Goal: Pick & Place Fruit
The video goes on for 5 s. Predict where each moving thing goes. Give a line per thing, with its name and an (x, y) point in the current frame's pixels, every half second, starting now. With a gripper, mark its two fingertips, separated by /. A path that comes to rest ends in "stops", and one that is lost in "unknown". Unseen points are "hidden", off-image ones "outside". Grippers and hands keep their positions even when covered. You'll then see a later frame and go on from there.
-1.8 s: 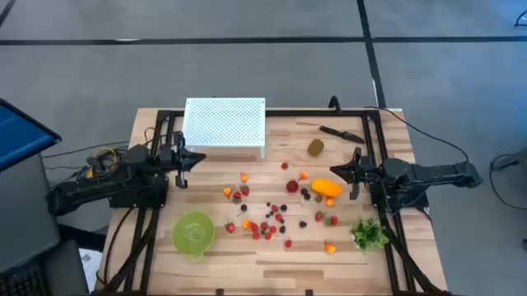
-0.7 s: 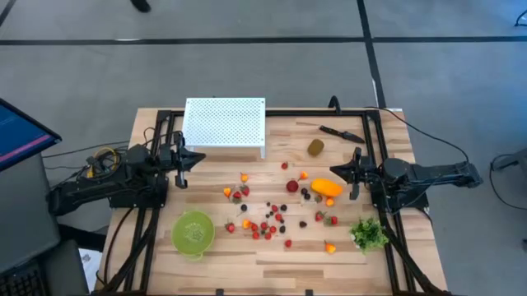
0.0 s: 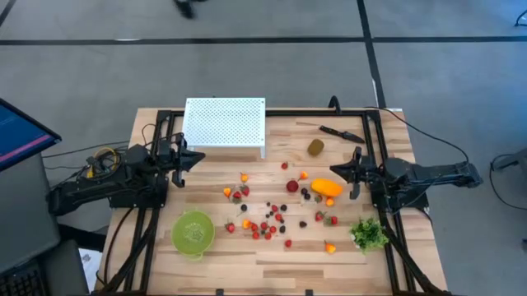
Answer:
green colander: (194, 234) (194, 234) (194, 234) (194, 234) (194, 234) (194, 234) (194, 234) (194, 234) (196, 236) (208, 198) (220, 160)
robot's left gripper: (206, 155)/(206, 155) (206, 155)/(206, 155) (205, 153)/(205, 154) (218, 162)/(217, 172) (221, 187)/(218, 199) (207, 204)/(204, 213) (207, 208)/(204, 217) (205, 212)/(202, 219) (204, 215)/(204, 216) (216, 203)/(216, 203) (225, 155)/(225, 156)
robot's right gripper: (331, 166)/(331, 166) (338, 154)/(338, 154) (327, 151)/(327, 151) (309, 154)/(309, 154) (299, 159)/(300, 158) (299, 159)/(299, 159) (298, 158)/(299, 158) (298, 158)/(299, 158) (298, 158)/(299, 158) (299, 158)/(299, 157) (299, 153)/(300, 153)

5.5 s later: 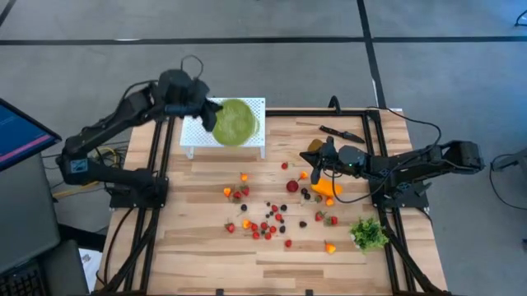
green colander: (232, 123) (221, 116) (210, 109) (206, 109) (204, 110) stops
robot's left gripper: (221, 106)/(221, 106) (208, 97)/(208, 98) (198, 102)/(199, 102) (186, 104)/(187, 104) (187, 106)/(188, 106) (185, 105)/(190, 106) (179, 95)/(187, 98) (193, 114)/(195, 121) (219, 153)/(217, 160) (220, 187)/(217, 193) (224, 198)/(221, 204)

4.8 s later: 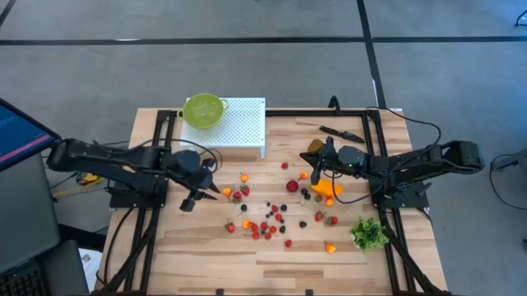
yellow-orange cherry: (227, 192) (227, 192) hidden hidden hidden hidden hidden (228, 177) (214, 133) (206, 109) (207, 106)
robot's left gripper: (220, 194)/(217, 200) (229, 186)/(226, 197) (229, 186)/(226, 198) (229, 186)/(226, 197) (230, 189)/(227, 200) (230, 190)/(228, 198) (230, 191)/(228, 197) (233, 174)/(233, 181) (211, 121)/(216, 128) (203, 100)/(209, 105) (206, 102)/(212, 107)

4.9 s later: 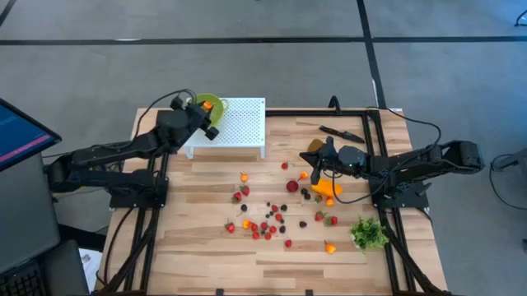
robot's left gripper: (206, 102)/(212, 107) (204, 103)/(210, 109) (203, 102)/(212, 110) (207, 107)/(215, 115) (231, 158)/(232, 171) (237, 210)/(232, 221) (238, 217)/(233, 226) (232, 220)/(226, 230) (234, 216)/(228, 228) (237, 218)/(230, 230) (241, 221)/(235, 232)

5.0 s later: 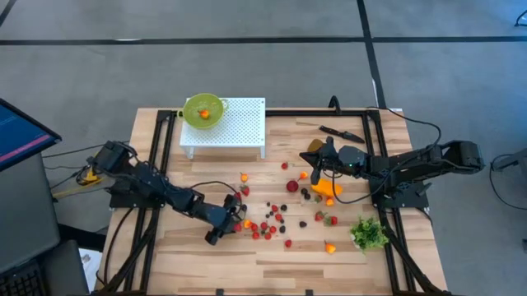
red strawberry: (236, 227) (235, 229) (235, 229) (240, 226) (248, 196) (207, 126) (193, 97) (199, 102) (200, 104) (203, 109) (207, 116)
robot's left gripper: (241, 221)/(235, 232) (240, 227)/(235, 235) (240, 228)/(235, 235) (245, 229)/(241, 236) (258, 187)/(259, 196) (204, 107)/(211, 114) (193, 91)/(201, 95) (197, 99)/(205, 103) (202, 103)/(209, 107) stops

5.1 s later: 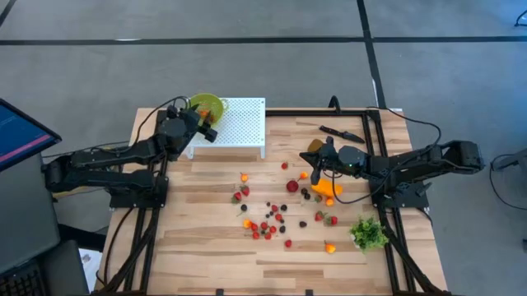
robot's left gripper: (199, 105)/(211, 111) (213, 116)/(224, 125) (235, 173)/(235, 186) (236, 184)/(236, 196) (236, 187)/(237, 198) (236, 190)/(237, 201) (238, 190)/(239, 201) (238, 192)/(239, 198) (238, 192)/(239, 199) (238, 192)/(239, 199) (239, 171)/(241, 180)

